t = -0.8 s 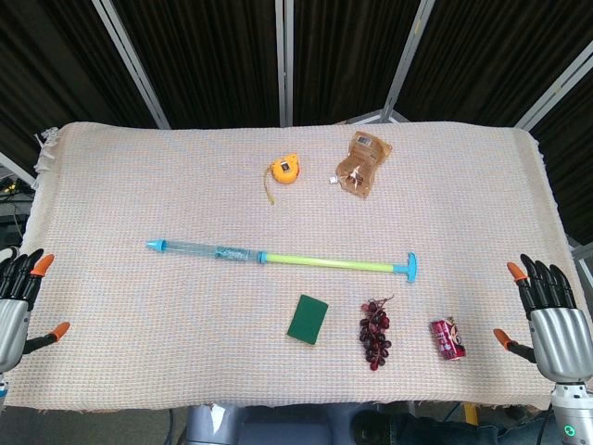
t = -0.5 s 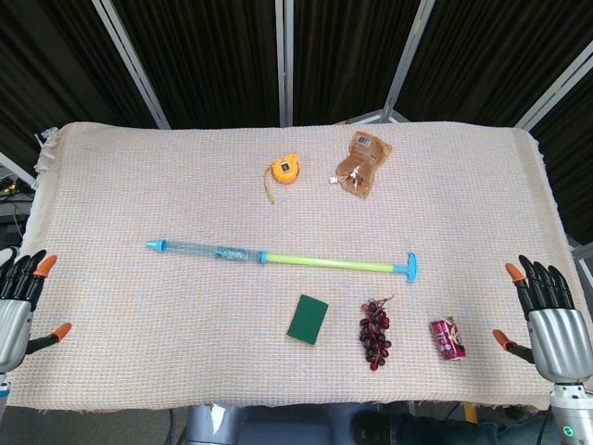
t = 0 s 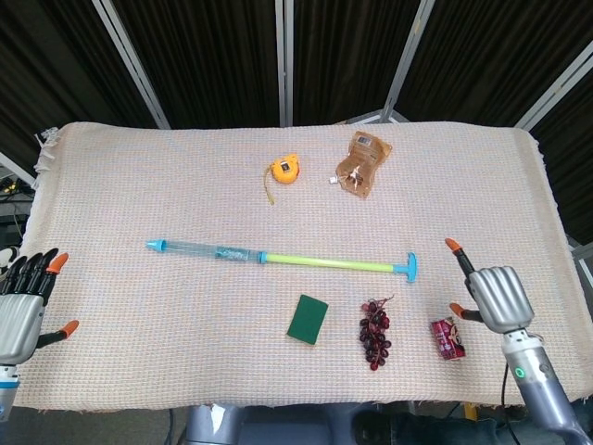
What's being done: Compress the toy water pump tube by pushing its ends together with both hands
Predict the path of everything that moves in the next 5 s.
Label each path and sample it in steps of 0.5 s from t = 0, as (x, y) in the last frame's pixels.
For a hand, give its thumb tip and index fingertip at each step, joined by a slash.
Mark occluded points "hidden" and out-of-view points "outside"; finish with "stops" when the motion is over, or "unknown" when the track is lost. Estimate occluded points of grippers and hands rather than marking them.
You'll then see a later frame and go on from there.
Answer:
left robot hand: (77, 322)/(67, 255) (76, 319)/(68, 253) (77, 318)/(70, 253) (79, 318)/(72, 253) (83, 316)/(78, 250) (126, 277)/(133, 235) (162, 266)/(170, 232) (178, 261)/(184, 240) (184, 259)/(188, 243) (194, 252)/(199, 237) (219, 255)/(223, 238)
right robot hand: (451, 305)/(447, 240) (409, 288)/(404, 251) (385, 277)/(380, 258) (387, 275)/(383, 261) (389, 273)/(385, 262) (389, 271)/(386, 261) (389, 269)/(386, 258) (391, 267)/(389, 257) (395, 265)/(393, 255) (379, 260)/(377, 250) (357, 261)/(354, 251)

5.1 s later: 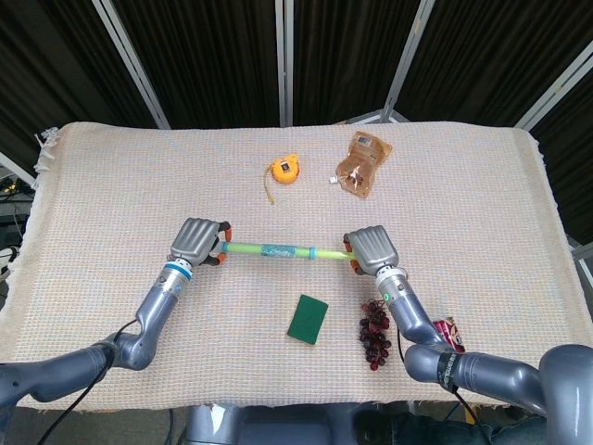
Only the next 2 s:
left robot hand: (224, 256)/(228, 239) (234, 257)/(239, 241) (214, 259)/(218, 215) (174, 276)/(174, 213) (106, 314)/(96, 247)
right robot hand: (352, 261)/(349, 251) (343, 263)/(340, 252) (375, 268)/(365, 227) (418, 280)/(408, 220) (479, 303)/(477, 238)

